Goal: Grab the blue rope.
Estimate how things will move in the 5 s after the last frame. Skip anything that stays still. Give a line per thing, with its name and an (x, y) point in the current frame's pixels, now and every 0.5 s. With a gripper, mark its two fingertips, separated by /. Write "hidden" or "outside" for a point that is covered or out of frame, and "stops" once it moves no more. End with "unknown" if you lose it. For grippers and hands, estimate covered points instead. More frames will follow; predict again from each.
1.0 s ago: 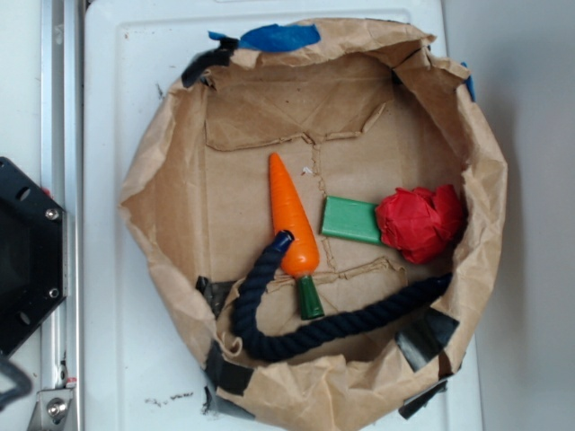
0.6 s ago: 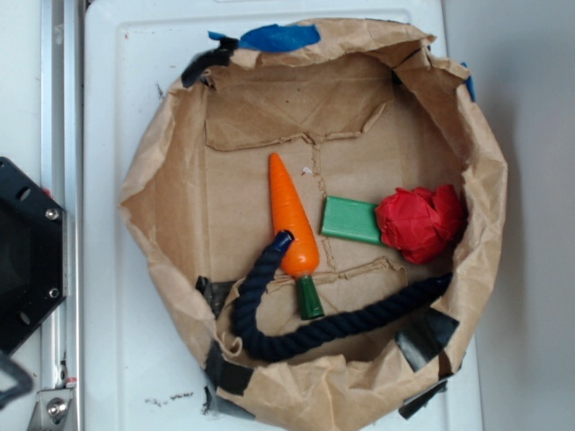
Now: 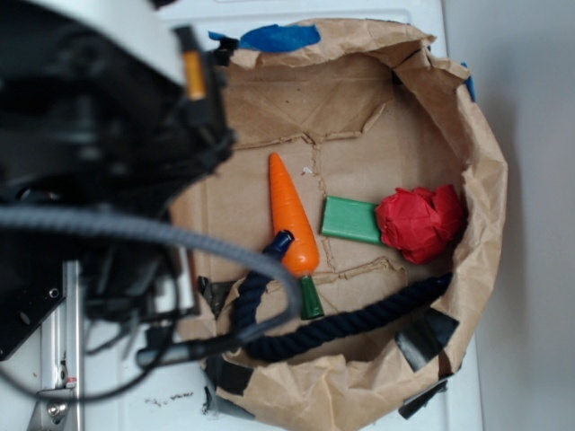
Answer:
orange toy carrot: (295, 235) (295, 235) (295, 235) (295, 235) (295, 235) (295, 235) (295, 235) (296, 235) (305, 235) stops
black robot gripper: (148, 184)/(148, 256) (293, 173)/(293, 241) (331, 171)/(331, 238) (341, 175)/(341, 241) (364, 196)/(364, 259) (372, 218)/(372, 278) (376, 233)/(376, 293) (370, 245)/(371, 304) (370, 259)/(374, 316) (375, 269)/(380, 327) (372, 276)/(377, 333)

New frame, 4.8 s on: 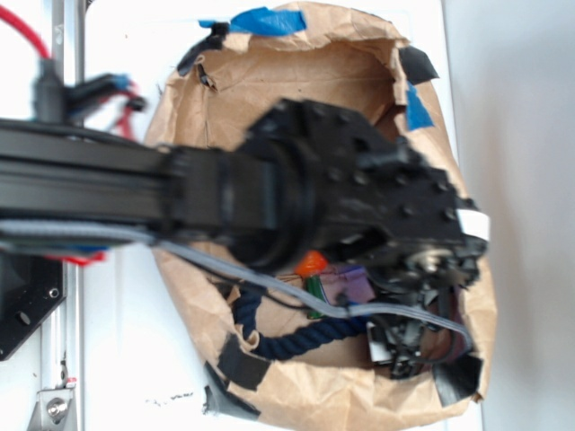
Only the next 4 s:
dark blue rope: (314, 321) (314, 321) (314, 321) (314, 321) (314, 321) hidden hidden hidden (290, 267)
red crumpled paper ball: hidden hidden (413, 226) (413, 226) (415, 230) (417, 238) (417, 242) (418, 241) (417, 237)
black robot gripper: (377, 275)/(383, 332) (364, 277)/(368, 335) (350, 279)/(354, 338) (348, 286)/(350, 345) (356, 296)/(357, 351) (367, 305)/(367, 349) (363, 315)/(363, 339) (344, 303)/(344, 327) (305, 246)/(305, 272)

